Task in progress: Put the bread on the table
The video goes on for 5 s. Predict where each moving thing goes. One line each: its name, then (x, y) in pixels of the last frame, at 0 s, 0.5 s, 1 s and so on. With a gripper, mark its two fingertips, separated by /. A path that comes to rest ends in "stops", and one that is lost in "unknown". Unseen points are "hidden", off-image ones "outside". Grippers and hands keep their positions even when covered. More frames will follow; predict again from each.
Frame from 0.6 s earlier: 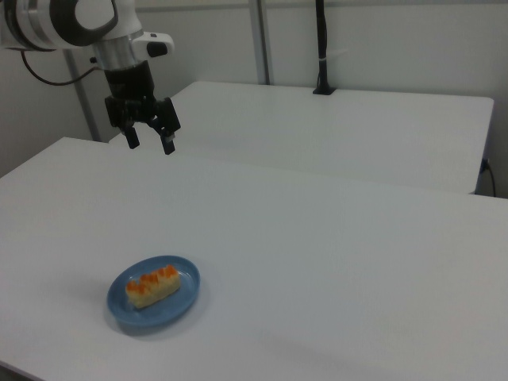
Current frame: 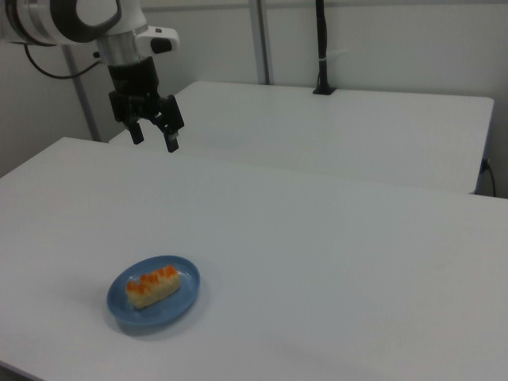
bread with orange topping: (153, 287) (153, 287) (153, 287) (153, 287) (153, 287) (153, 287) (152, 288) (121, 272) (90, 255) (86, 259) (82, 262)
gripper: (173, 151)/(141, 144) (176, 161)/(145, 154) (172, 220)/(142, 211) (164, 270)/(140, 258) (163, 278)/(140, 267) (164, 288)/(143, 276) (162, 294)/(148, 286) (153, 278)/(139, 271) (104, 258)/(87, 254) (87, 267)/(71, 264) (100, 243)/(75, 237)

